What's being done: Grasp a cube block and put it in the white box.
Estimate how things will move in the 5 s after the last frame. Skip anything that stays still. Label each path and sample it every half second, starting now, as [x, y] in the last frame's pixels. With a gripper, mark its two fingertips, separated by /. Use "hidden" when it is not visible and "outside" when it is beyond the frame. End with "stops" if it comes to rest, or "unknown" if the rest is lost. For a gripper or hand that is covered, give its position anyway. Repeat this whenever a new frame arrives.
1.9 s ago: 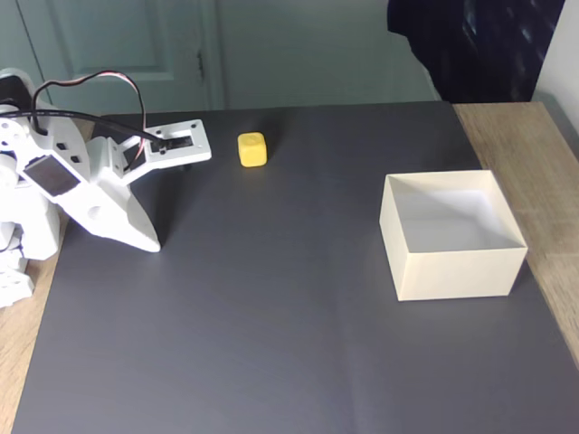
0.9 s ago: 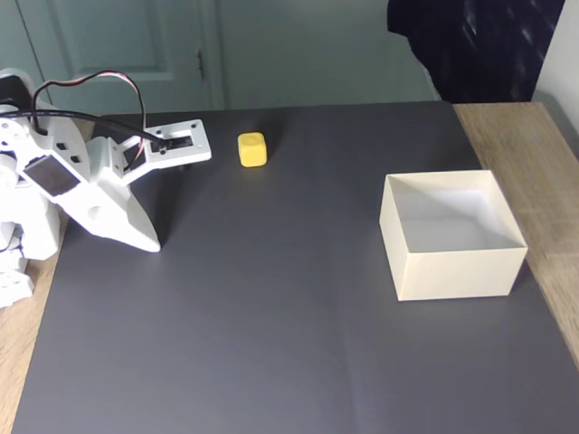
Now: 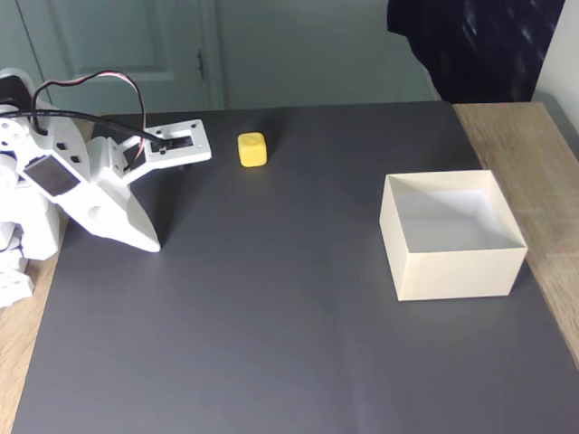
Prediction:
gripper: [158, 234]/[158, 234] [158, 234]/[158, 234] [158, 234]/[158, 234] [158, 234]/[158, 234] [162, 233]/[162, 233] [187, 190]/[187, 190] [219, 118]/[219, 118] [242, 112]/[245, 112] [257, 128]/[288, 128] [272, 146]/[300, 147] [266, 148]/[295, 148]

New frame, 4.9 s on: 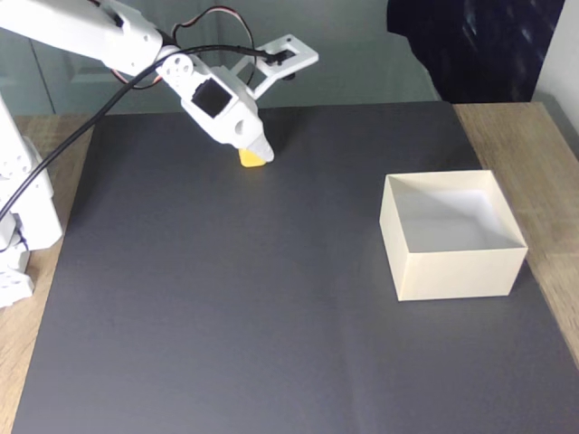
yellow cube: [252, 149] [248, 148] [244, 147] [261, 126] [316, 79] [378, 43] [419, 61] [444, 117] [465, 166] [467, 193] [469, 221]
gripper: [270, 147]/[298, 147] [266, 150]/[292, 150] [250, 156]/[263, 156] [266, 129]/[278, 129] [346, 66]/[357, 64] outside [469, 35]/[476, 32] [511, 142]/[520, 144] [496, 158]/[505, 160] [501, 158]/[521, 163] [492, 148]/[500, 150]

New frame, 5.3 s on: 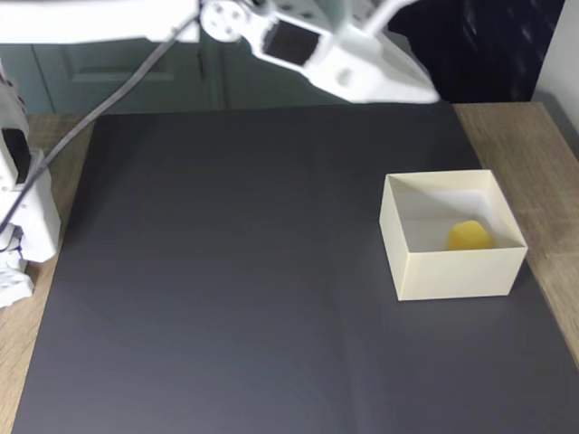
gripper: [435, 76]/[436, 76] [322, 45]/[322, 45] [251, 101]/[251, 101] [221, 134]/[221, 134] [213, 166]/[213, 166] [196, 209]/[196, 209] [175, 228]/[175, 228] [159, 236]/[159, 236] stops

